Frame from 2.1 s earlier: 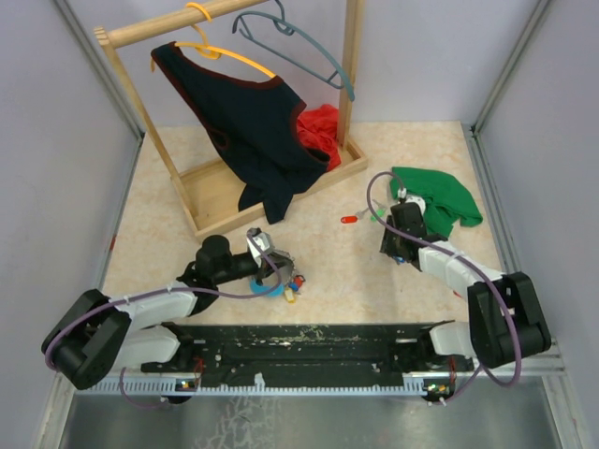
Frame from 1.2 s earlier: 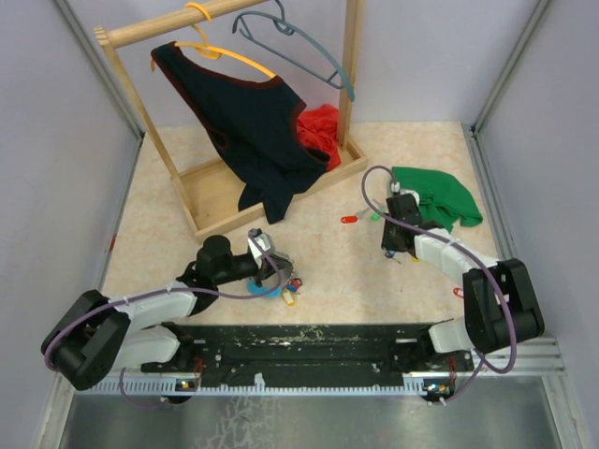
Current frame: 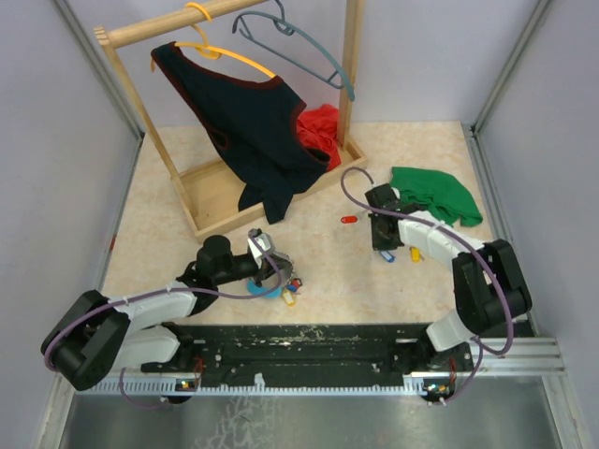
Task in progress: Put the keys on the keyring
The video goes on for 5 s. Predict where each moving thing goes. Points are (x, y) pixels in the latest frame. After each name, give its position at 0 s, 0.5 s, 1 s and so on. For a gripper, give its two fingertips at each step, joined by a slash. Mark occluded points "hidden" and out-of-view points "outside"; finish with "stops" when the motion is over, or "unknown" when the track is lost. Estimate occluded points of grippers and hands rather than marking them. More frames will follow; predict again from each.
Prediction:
key with blue tag: (386, 254) (365, 260) (344, 260) (343, 260) hidden hidden hidden hidden hidden hidden (319, 259)
robot's right gripper: (382, 249)/(383, 249) (360, 258)/(361, 258) (336, 256)/(342, 251) (332, 256)/(342, 249) (329, 256)/(335, 251) (334, 259)/(339, 254) (335, 258)/(339, 255) (336, 259)/(339, 256) (336, 256)/(337, 255) (330, 250)/(331, 250) (321, 248)/(321, 247)

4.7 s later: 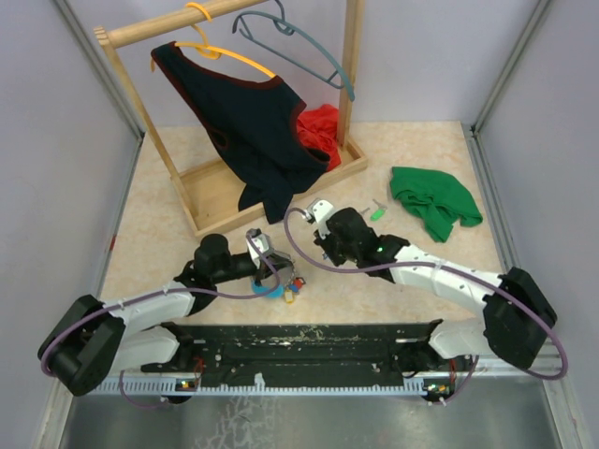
key with blue tag: (325, 256) (314, 262) (309, 272) (305, 271) stops
robot's right gripper: (326, 248)/(326, 247) (314, 253)/(314, 252) (307, 266)/(307, 265) (303, 265)/(303, 265) (302, 266)/(302, 265) stops

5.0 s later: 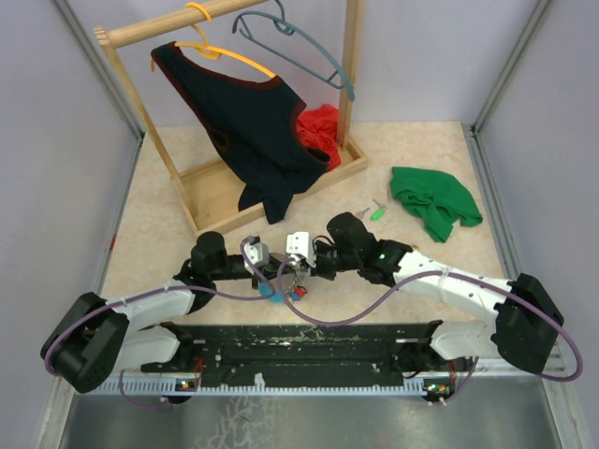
large keyring with blue handle and tagged keys: (282, 280) (283, 280) (283, 280) (283, 280) (284, 280) (292, 275) (297, 271) stops
robot's right gripper: (300, 269)/(300, 268) (301, 270)/(301, 269) (299, 268)/(300, 268) (300, 268)/(300, 267) (300, 268)/(300, 267) (305, 263)/(305, 262) (311, 259)/(311, 258) (309, 259)/(309, 259) (306, 259)/(306, 258) stops

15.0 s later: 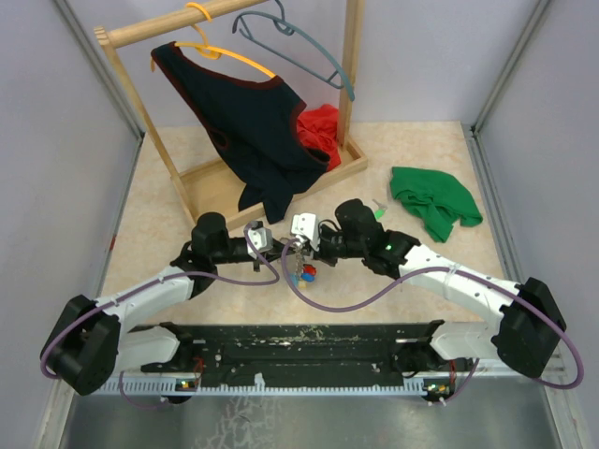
robot's left gripper: (295, 251)/(295, 251) (295, 251)/(295, 251) (295, 251)/(295, 251) (295, 247)/(295, 247) (296, 246)/(296, 246) (296, 243)/(296, 243) (295, 244)/(295, 244) (295, 243)/(295, 243) (295, 243)/(295, 243) (295, 243)/(295, 243) (291, 236)/(293, 242)

